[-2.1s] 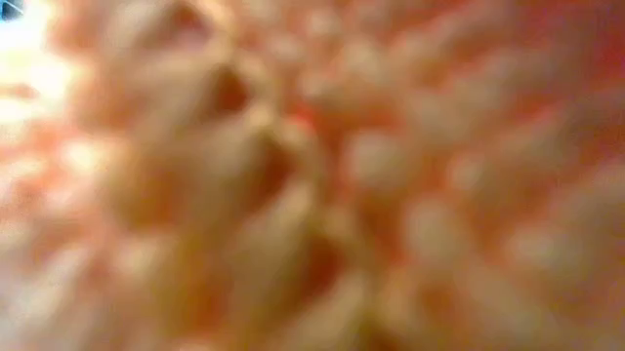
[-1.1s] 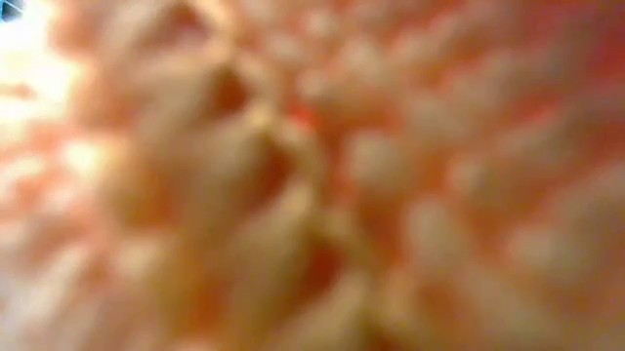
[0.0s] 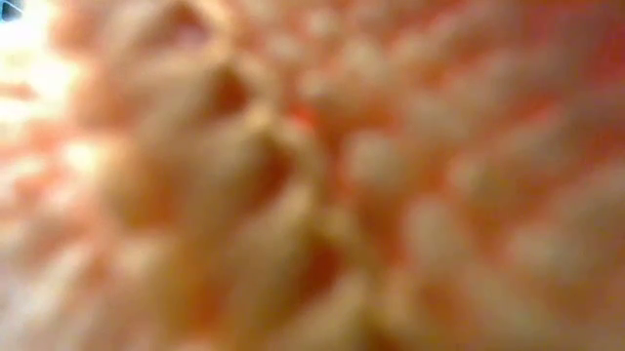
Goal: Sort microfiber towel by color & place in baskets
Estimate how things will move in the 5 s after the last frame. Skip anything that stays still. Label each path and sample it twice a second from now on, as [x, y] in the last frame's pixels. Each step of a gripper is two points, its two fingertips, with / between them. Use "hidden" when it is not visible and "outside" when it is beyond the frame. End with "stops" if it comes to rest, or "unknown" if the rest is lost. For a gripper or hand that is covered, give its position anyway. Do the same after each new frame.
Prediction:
robot's left gripper: [143, 73]/[143, 73] [144, 48]/[144, 48] [158, 42]/[158, 42] [201, 42]/[201, 42] [311, 8]/[311, 8] [353, 62]/[355, 60] [330, 168]/[330, 172] [322, 179]/[321, 180] [309, 75]/[309, 75] outside outside

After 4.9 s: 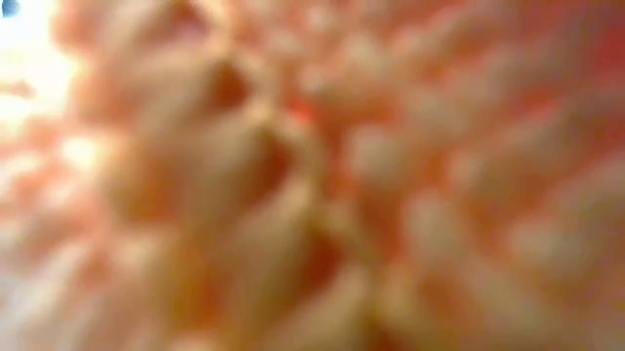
robot's left gripper: outside outside outside [151, 2]/[151, 2] [190, 137]/[185, 135] [126, 207]/[107, 215] [107, 249]/[84, 261] [159, 173]/[159, 173] outside outside outside

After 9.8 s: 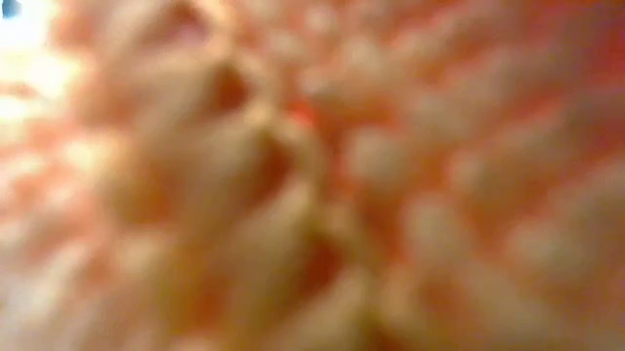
robot's left gripper: outside outside [195, 26]/[195, 26] [277, 69]/[277, 69] [295, 108]/[295, 108] [268, 99]/[268, 99] [242, 69]/[242, 69] [235, 67]/[235, 67] stops
robot's right gripper: [497, 132]/[497, 132] [497, 132]/[497, 132] [497, 132]/[497, 132] [497, 132]/[497, 132] [492, 109]/[492, 109] [462, 91]/[462, 91] [508, 154]/[509, 154] [541, 203]/[565, 200] [564, 232]/[582, 229] [531, 148]/[532, 148] [479, 63]/[479, 63]

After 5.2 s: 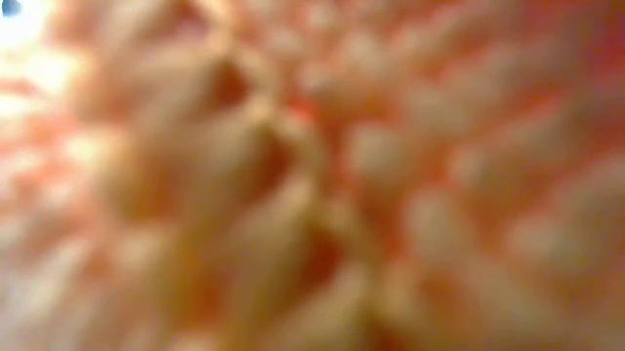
robot's right gripper: [477, 44]/[478, 44] [538, 1]/[538, 1] outside outside outside outside outside outside outside outside outside

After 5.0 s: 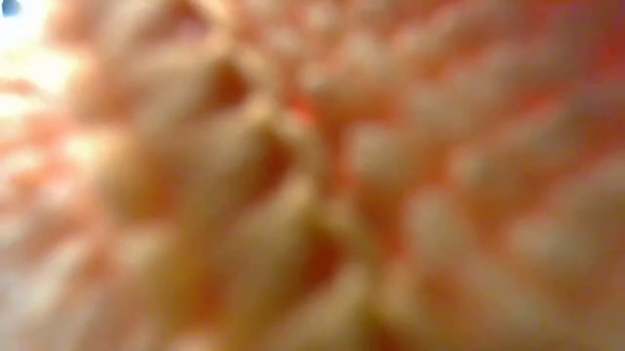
robot's left gripper: [239, 71]/[239, 71] [271, 61]/[272, 60] [316, 100]/[322, 99] [293, 173]/[298, 173] [280, 215]/[284, 216] [281, 205]/[281, 205] [296, 84]/[296, 84] [325, 8]/[325, 8] [398, 24]/[398, 24] [418, 5]/[418, 5] [409, 22]/[417, 11]
robot's right gripper: outside [520, 59]/[520, 59] [474, 59]/[474, 59] [458, 81]/[458, 81] [457, 83]/[457, 83] [455, 87]/[455, 87] [456, 88]/[456, 88] [450, 78]/[451, 82] [408, 49]/[409, 62] [397, 56]/[397, 60] [402, 70]/[402, 72]

